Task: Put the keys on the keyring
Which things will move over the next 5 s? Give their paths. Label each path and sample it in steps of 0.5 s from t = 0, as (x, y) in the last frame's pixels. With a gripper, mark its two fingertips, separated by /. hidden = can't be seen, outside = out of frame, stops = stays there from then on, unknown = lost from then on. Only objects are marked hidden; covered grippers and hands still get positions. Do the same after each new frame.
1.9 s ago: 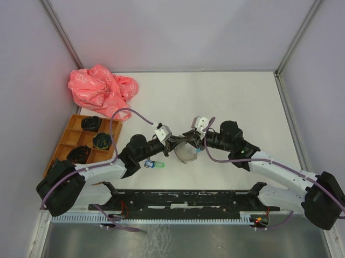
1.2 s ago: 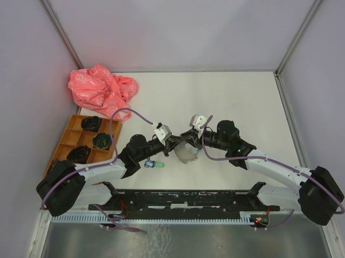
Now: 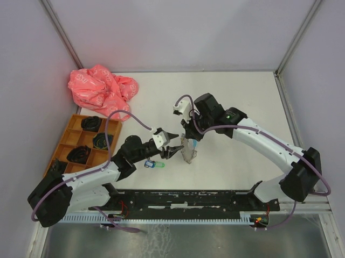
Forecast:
large metal keyring with small rings: (188, 150) (189, 152) (184, 152) (183, 154) (182, 154) (183, 154) (184, 153) (184, 152) (182, 152) stops
key with light blue tag: (194, 144) (194, 145) (192, 145) (189, 144) (192, 148) (192, 148) (195, 150) (197, 151) (193, 149) (193, 152) (193, 152)
robot's left gripper: (179, 136)/(184, 146) (183, 140)/(186, 149) (185, 138)/(189, 149) (185, 138)/(188, 148) (184, 143)/(185, 147) (184, 143)/(185, 147) (185, 145)/(185, 145) (184, 144)/(184, 144) (179, 142)/(179, 142) stops
robot's right gripper: (186, 136)/(186, 136) (186, 138)/(186, 138) (186, 139)/(186, 139) (186, 140)/(186, 140) (186, 143)/(186, 143) (186, 144)/(186, 144) (186, 145)/(186, 145) (187, 145)/(187, 142) (187, 146)/(188, 141) (182, 142)/(183, 138) (181, 141)/(181, 141)

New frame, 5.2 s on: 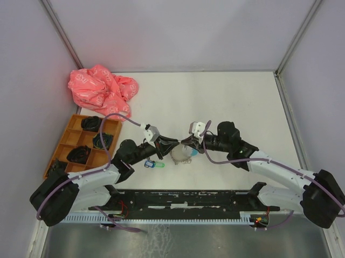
key with light blue tag: (193, 152) (187, 146) (187, 146) (183, 142) (182, 141) (185, 144) (184, 145) (183, 143) stops
robot's left gripper: (178, 140)/(179, 141) (174, 135)/(178, 141) (180, 141)/(183, 148) (175, 138)/(181, 149) (173, 136)/(179, 144) (176, 134)/(181, 140) stops
robot's right gripper: (182, 141)/(182, 141) (182, 139)/(182, 139) (184, 139)/(184, 139) (185, 140)/(185, 140) (185, 141)/(185, 141) (184, 140)/(184, 140) (184, 141)/(184, 141) (183, 141)/(183, 141) (186, 143)/(187, 138) (184, 141)/(185, 135) (182, 140)/(183, 136)

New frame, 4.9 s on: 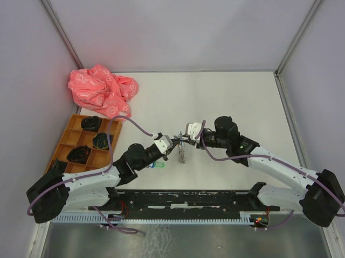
large metal keyring with small rings: (182, 150) (182, 151) (184, 152) (188, 154) stops
key with light blue tag: (182, 141) (182, 141) (184, 142) (187, 144) stops
robot's left gripper: (181, 139)/(181, 139) (181, 140)/(181, 140) (177, 135)/(182, 141) (158, 136)/(174, 143) (143, 155)/(157, 156) (150, 159)/(158, 160) (155, 161)/(159, 161) (155, 162)/(157, 162) (156, 157)/(156, 157) (160, 155)/(160, 155) (158, 156)/(161, 157)
robot's right gripper: (182, 140)/(183, 136) (182, 139)/(182, 138) (184, 141)/(184, 141) (189, 142)/(189, 142) stops

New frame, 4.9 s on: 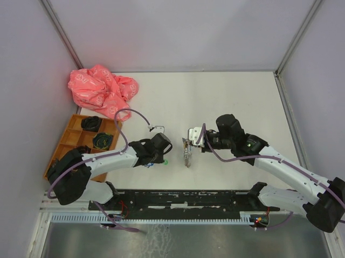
key with green tag: (163, 162) (163, 161) (163, 161) (162, 161) hidden (168, 142) (175, 145) (179, 149) (180, 150) stops
robot's left gripper: (158, 157)/(161, 157) (160, 156)/(164, 156) (159, 157)/(160, 158) (158, 156)/(158, 156) (160, 143)/(160, 143) (168, 138)/(168, 138) (175, 143)/(175, 143) (180, 147)/(180, 147) stops

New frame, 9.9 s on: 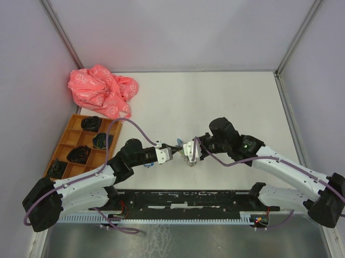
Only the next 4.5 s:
large metal keyring with small rings: (189, 154) (188, 155) (187, 157) (186, 157) (184, 156) (183, 154) (182, 154) (181, 154) (181, 155) (181, 158)
key with green tag: (182, 152) (181, 151) (182, 151) (180, 151) (180, 150) (180, 149) (179, 147) (178, 145) (180, 146) (180, 149)
robot's left gripper: (182, 148)/(182, 148) (183, 149)/(183, 149) (183, 149)/(183, 149) (181, 147)/(181, 147) (180, 148)/(180, 148) (179, 147)/(179, 147) (172, 142)/(175, 149) (176, 145)/(177, 150) (177, 142)/(178, 146) (179, 144)/(179, 145)
robot's right gripper: (189, 145)/(189, 145) (187, 147)/(187, 147) (187, 147)/(187, 147) (186, 147)/(186, 147) (184, 147)/(184, 147) (181, 144)/(181, 144) (181, 143)/(181, 143) (182, 142)/(182, 142) (181, 144)/(181, 144) (181, 146)/(181, 146)

